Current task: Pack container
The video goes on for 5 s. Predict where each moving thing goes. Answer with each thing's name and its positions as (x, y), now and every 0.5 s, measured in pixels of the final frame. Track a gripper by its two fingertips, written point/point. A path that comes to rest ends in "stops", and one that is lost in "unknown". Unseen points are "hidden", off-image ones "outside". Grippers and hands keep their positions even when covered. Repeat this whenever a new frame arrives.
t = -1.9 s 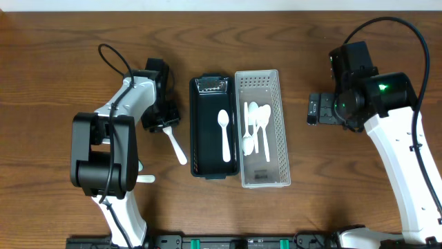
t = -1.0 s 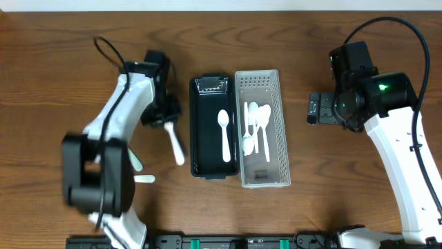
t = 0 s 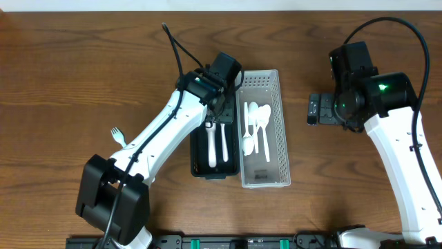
mint green plastic fork: (127, 149) (127, 149) (127, 149) (127, 149) (127, 149) (127, 149) (127, 149) (128, 149) (128, 148) (129, 147) (138, 139)
robot's left gripper: (208, 112)/(226, 114) (161, 97)/(184, 93) (93, 130)/(115, 110) (99, 141)/(121, 123) (108, 142)/(129, 126) (111, 144)/(131, 129) (117, 143)/(128, 134) (119, 142)/(127, 136) (117, 140)/(127, 132) (118, 138)/(125, 132) (121, 142)/(126, 138)

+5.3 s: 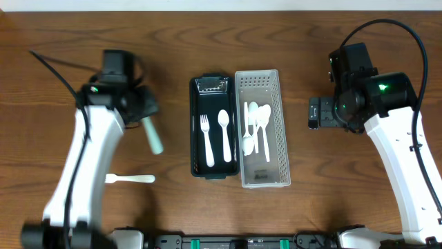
mint green plastic fork: (149, 129) (198, 131) (211, 137) (215, 135) stops
white plastic fork: (126, 178) (126, 178) (126, 178) (126, 178) (126, 178) (126, 178) (126, 178) (123, 177) (120, 176) stops
robot's left gripper: (138, 109)/(145, 106) (206, 105)/(213, 104) (202, 117)/(219, 116) (147, 117)/(176, 107) (93, 176)/(101, 141) (111, 195)/(113, 162) (116, 196)/(118, 165) (115, 188)/(116, 164) (115, 182)/(116, 171) (116, 176)/(116, 176) (115, 176)/(115, 176)

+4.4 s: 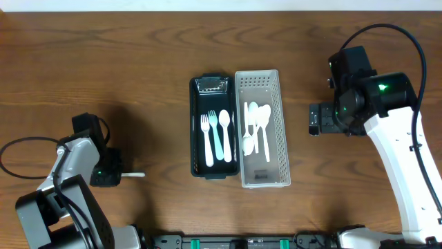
white plastic fork: (117, 174) (117, 177) (121, 161) (154, 122) (199, 118) (214, 129) (216, 132) stops
robot's left gripper: (116, 177)/(116, 175) (115, 176)/(116, 176) (112, 167)/(112, 167) (154, 105)/(155, 104) (208, 113)/(209, 113) (211, 123)/(214, 124) (192, 111)/(223, 120) (122, 72)/(160, 66) (91, 77)/(126, 65) (97, 102)/(135, 91) (97, 142)/(138, 134)
robot's right gripper: (316, 125)/(356, 125) (315, 120)/(355, 121) (312, 107)/(352, 110) (337, 97)/(373, 111) (340, 104)/(376, 117) (336, 114)/(371, 126) (333, 109)/(369, 119) (305, 62)/(342, 63) (313, 60)/(350, 63) (329, 95)/(367, 103) (342, 142)/(379, 153)

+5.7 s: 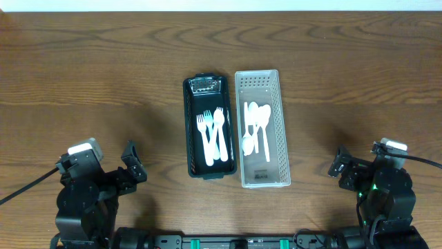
robot's left gripper: (90, 153)/(131, 142) (90, 153)/(131, 142) (90, 153)/(131, 142) (90, 153)/(131, 142) (90, 153)/(131, 142) (90, 159)/(131, 149) (97, 166)/(136, 158) (112, 141)/(151, 142) stops
robot's right gripper: (341, 145)/(378, 156) (340, 156)/(378, 166) (328, 139)/(364, 141) (314, 142)/(352, 137) stops

